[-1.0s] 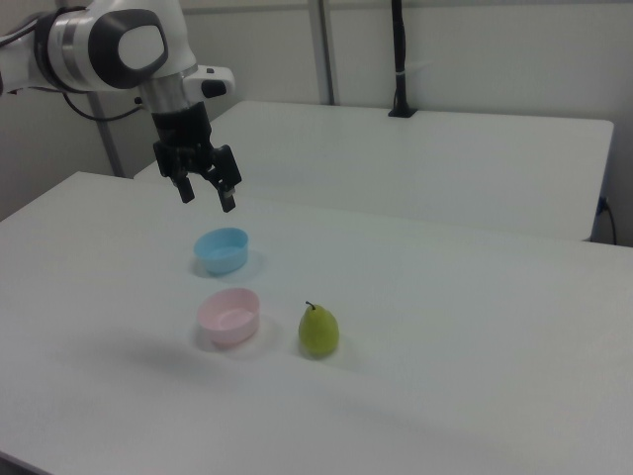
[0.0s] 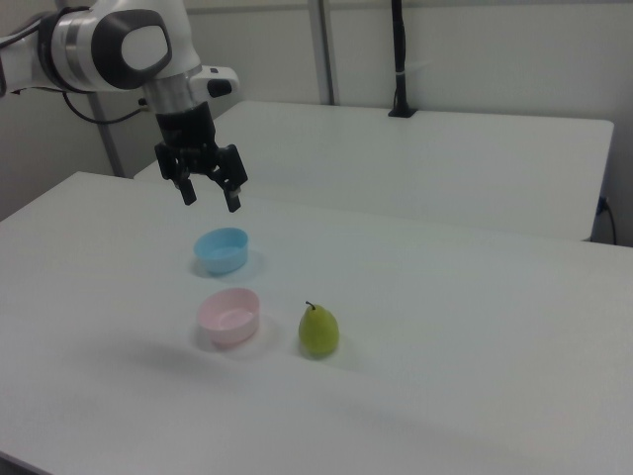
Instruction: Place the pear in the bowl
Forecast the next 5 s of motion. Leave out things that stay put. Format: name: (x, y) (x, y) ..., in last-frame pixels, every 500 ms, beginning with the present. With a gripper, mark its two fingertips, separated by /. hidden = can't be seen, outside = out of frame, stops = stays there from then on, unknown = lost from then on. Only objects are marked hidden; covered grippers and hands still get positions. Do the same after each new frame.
green pear: (318, 331) (318, 331) (318, 331) (318, 331) (318, 331) (315, 308) (310, 279) (279, 249) (243, 221) (237, 248) (232, 274)
gripper: (235, 209)/(195, 203) (294, 227)/(250, 220) (323, 261)/(277, 255) (339, 308)/(295, 303) (341, 329)/(298, 323) (338, 335)/(302, 330) (335, 298)/(298, 294) (311, 237)/(273, 235) (260, 227)/(225, 226) (237, 260)/(202, 258) (242, 291)/(207, 289)

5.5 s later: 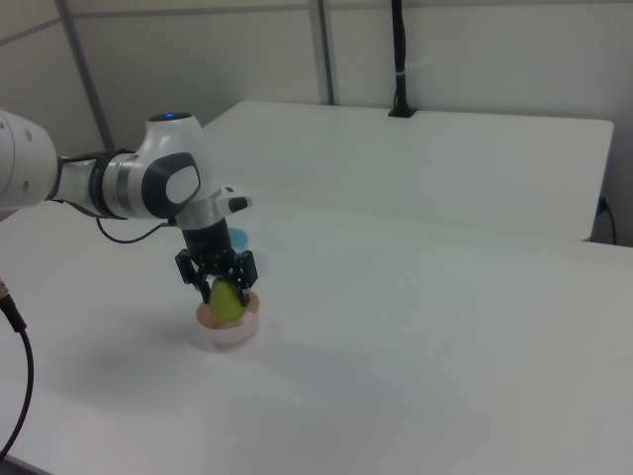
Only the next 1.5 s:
green pear: (226, 299) (230, 307) (232, 313) (232, 313)
gripper: (245, 303)/(211, 301) (247, 308)/(212, 306) (251, 296)/(210, 294) (242, 236)/(201, 234)

